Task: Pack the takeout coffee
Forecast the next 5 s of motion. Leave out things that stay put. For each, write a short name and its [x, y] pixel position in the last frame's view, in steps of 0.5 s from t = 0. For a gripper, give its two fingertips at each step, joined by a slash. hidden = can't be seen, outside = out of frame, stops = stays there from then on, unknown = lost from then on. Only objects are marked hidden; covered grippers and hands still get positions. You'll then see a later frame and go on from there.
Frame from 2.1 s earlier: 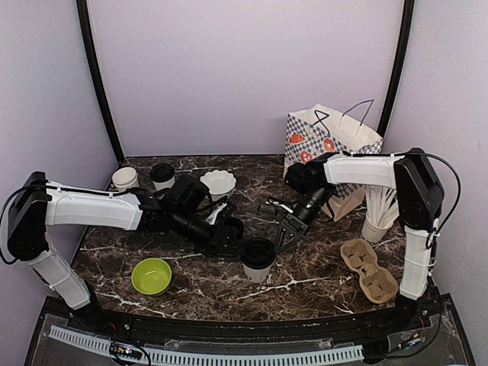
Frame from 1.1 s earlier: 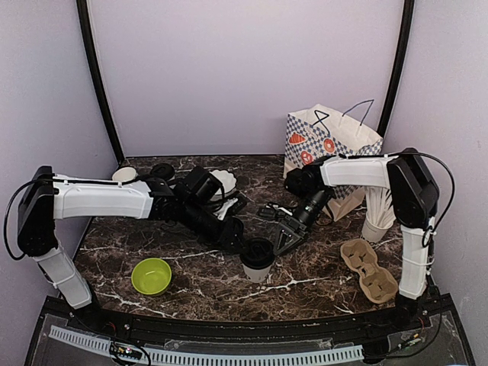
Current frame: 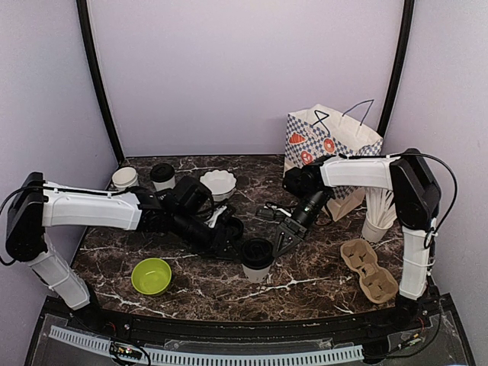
white coffee cup with black lid: [257, 259] [258, 259] [259, 259] [261, 259] [260, 258] [260, 258] [260, 258] [259, 256] [254, 246] [187, 216] [151, 212]
robot's left gripper: [234, 259]/[241, 257] [235, 262]/[241, 261] [245, 229]/[254, 232] [230, 145]/[257, 160] [246, 161]/[264, 181] [262, 229]/[272, 261] [258, 232]/[269, 263] [259, 238]/[268, 264] [258, 235]/[268, 257] [175, 175]/[195, 186] [138, 193]/[159, 199]
robot's right gripper: [274, 256]/[279, 254] [275, 257]/[280, 255] [277, 238]/[279, 231] [302, 175]/[308, 154] [314, 147]/[329, 131] [315, 153]/[329, 136] [316, 155]/[329, 138] [316, 157]/[329, 140] [316, 158]/[328, 141] [312, 156]/[324, 140] [314, 149]/[327, 135]

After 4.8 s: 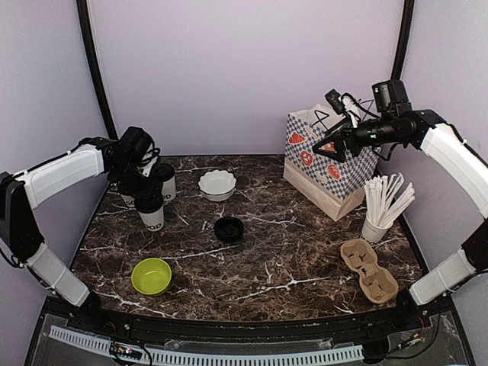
checkered paper bag with blue handles: [332, 162] [332, 162] [332, 162] [332, 162] [332, 162] [332, 162] [327, 154] [298, 161] [281, 189] [268, 223] [261, 236]
robot's left gripper: [140, 194]/[160, 200] [138, 197]/[159, 203] [136, 196]/[160, 202] [163, 160]/[183, 168] [185, 167]/[203, 175] [192, 168]/[209, 177] [192, 164]/[210, 172] [175, 150]/[195, 158] [147, 128]/[170, 136] [149, 137]/[172, 145] [154, 141]/[176, 150]
robot's right gripper: [314, 149]/[326, 135] [316, 147]/[329, 134] [326, 131]/[340, 121] [354, 109]/[374, 103] [353, 129]/[371, 125] [351, 128]/[357, 127] [352, 121]/[352, 121] [335, 112]/[335, 111] [305, 163]/[305, 162] [281, 193]/[280, 193] [288, 190]/[286, 172]

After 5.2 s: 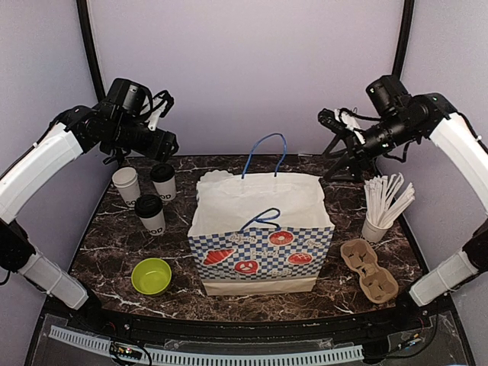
brown cardboard cup carrier: [369, 271] [366, 268] [363, 266] [357, 262] [356, 261] [356, 261] [356, 261] [355, 260] [355, 260] [355, 260] [355, 256]
paper cup of wrapped straws: [383, 209] [380, 208] [377, 208] [366, 205] [343, 205] [335, 213] stops
robot's left gripper: [155, 140]/[177, 149] [157, 142]/[179, 151] [159, 148]/[180, 157] [161, 152]/[183, 162] [164, 154]/[184, 164] [160, 153]/[182, 162] [161, 151]/[183, 159] [161, 154]/[183, 163] [160, 158]/[183, 167] stops
robot's right gripper: [324, 179]/[323, 158] [356, 253]/[357, 247] [346, 249]/[346, 248] [329, 246]/[329, 245] [341, 242]/[341, 239] [349, 250]/[353, 237] [353, 265]/[358, 252] [354, 267]/[360, 256] [352, 256]/[355, 251] [353, 264]/[359, 254] [354, 261]/[357, 256]

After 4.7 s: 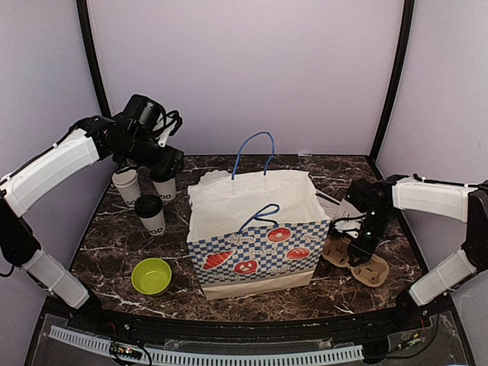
brown cardboard cup carrier: [355, 260] [355, 254] [352, 207] [329, 145] [280, 151] [255, 188] [254, 214] [254, 233] hidden hidden hidden
robot's left gripper: [161, 158]/[183, 167] [161, 159]/[183, 167] [162, 155]/[184, 164] [160, 152]/[182, 161] [158, 155]/[180, 164] [154, 160]/[176, 169] [151, 163]/[173, 173] [152, 166]/[174, 175] [152, 169]/[174, 178] [134, 175]/[158, 182] [133, 199]/[157, 208]
robot's right gripper: [353, 264]/[359, 255] [354, 259]/[356, 255] [353, 225]/[356, 221] [341, 127]/[343, 123] [286, 146]/[284, 138] [254, 201]/[253, 194] [262, 230]/[260, 222] [265, 247]/[263, 239] [267, 257]/[265, 247] [268, 230]/[264, 210] [289, 184]/[286, 160]

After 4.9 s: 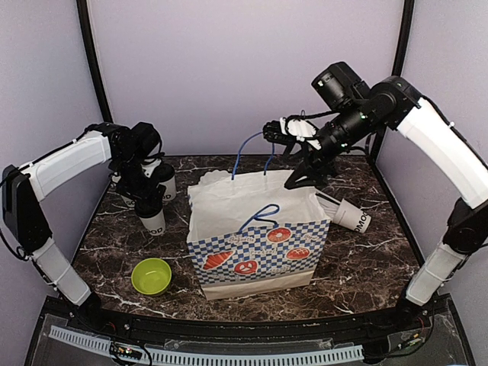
white coffee cup with black lid: [151, 214] [151, 214] [151, 214] [151, 214] [157, 177] [166, 125] [195, 132] [230, 191] hidden hidden hidden
checkered paper bag with blue handles: [258, 233] [258, 233] [258, 233] [258, 233] [258, 233] [258, 233] [258, 233] [263, 228] [268, 234] [271, 239] [274, 241]
robot's left gripper: [134, 198]/[159, 208] [133, 199]/[157, 206] [136, 201]/[157, 206] [137, 201]/[158, 206] [135, 193]/[155, 197] [135, 121]/[158, 124] [162, 122]/[176, 130] [204, 169]/[219, 188] [235, 227]/[248, 256] [239, 233]/[250, 267] [232, 243]/[243, 277]
robot's right gripper: [286, 187]/[282, 163] [296, 180]/[292, 157] [295, 186]/[292, 163] [295, 187]/[292, 164] [290, 160]/[290, 140] [268, 175]/[269, 160] [259, 155]/[259, 155] [265, 154]/[265, 154] [273, 181]/[273, 181] [287, 198]/[280, 184] [313, 150]/[305, 128]

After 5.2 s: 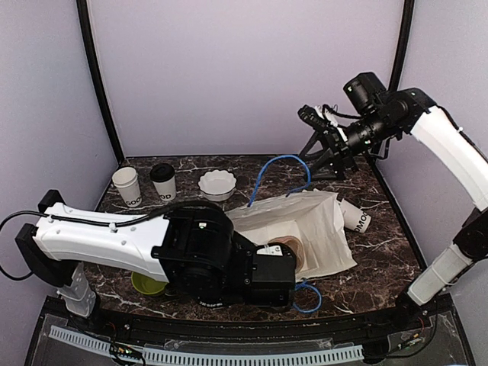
white coffee cup with black lid: hidden [223, 255] [233, 269] [239, 274] [239, 274] [238, 273] hidden hidden hidden hidden hidden
checkered paper bag with blue handles: [274, 242] [265, 272] [261, 287] [261, 289] [260, 288] [261, 283] [262, 277] [264, 255] [264, 238] [264, 232] [264, 232]
brown cardboard cup carrier: [269, 258] [271, 271] [273, 278] [273, 279] [273, 278] [272, 276] [267, 273] [266, 271] [267, 265] stops
robot's left gripper: [227, 248]/[237, 281] [208, 242]/[219, 274] [225, 258]/[235, 291] [234, 261]/[239, 294] [235, 263]/[234, 295] [236, 260]/[234, 291] [234, 253]/[233, 284] [235, 251]/[237, 281] [235, 240]/[240, 267] [235, 237]/[241, 262] [234, 236]/[240, 261]
robot's right gripper: [305, 178]/[299, 160] [308, 216]/[299, 195] [305, 203]/[299, 186] [295, 190]/[293, 178] [294, 191]/[293, 180] [294, 192]/[293, 181] [295, 196]/[293, 185] [296, 199]/[294, 188] [299, 201]/[297, 191] stops

